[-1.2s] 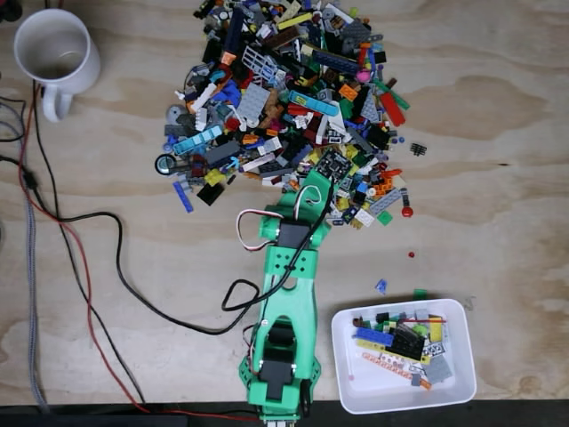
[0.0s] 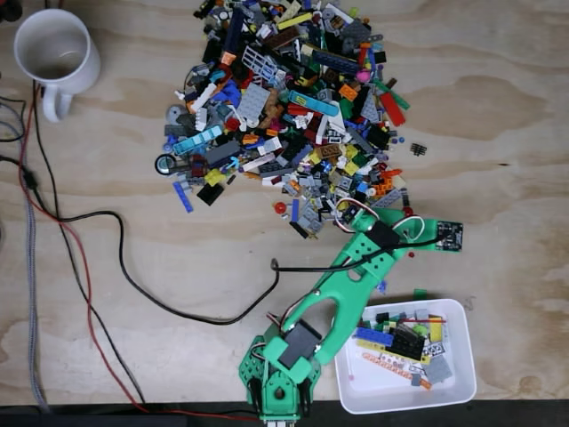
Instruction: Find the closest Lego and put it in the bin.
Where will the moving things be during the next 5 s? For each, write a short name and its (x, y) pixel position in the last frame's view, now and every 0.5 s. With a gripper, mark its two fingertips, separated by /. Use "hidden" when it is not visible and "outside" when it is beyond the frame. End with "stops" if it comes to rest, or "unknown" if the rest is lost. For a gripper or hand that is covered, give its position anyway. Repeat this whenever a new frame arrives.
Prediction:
small round red Lego: (411, 254) hidden hidden hidden hidden hidden hidden hidden hidden hidden (349, 325)
gripper: (386, 243)/(376, 240) (393, 259)/(385, 255) (407, 262)/(399, 258) (409, 261)/(401, 256) (411, 259)/(405, 256) (412, 258)/(409, 256) (415, 258)/(411, 256) (423, 302)/(419, 300) (420, 347)/(408, 338) (414, 268)/(404, 270) (289, 218)/(285, 228)

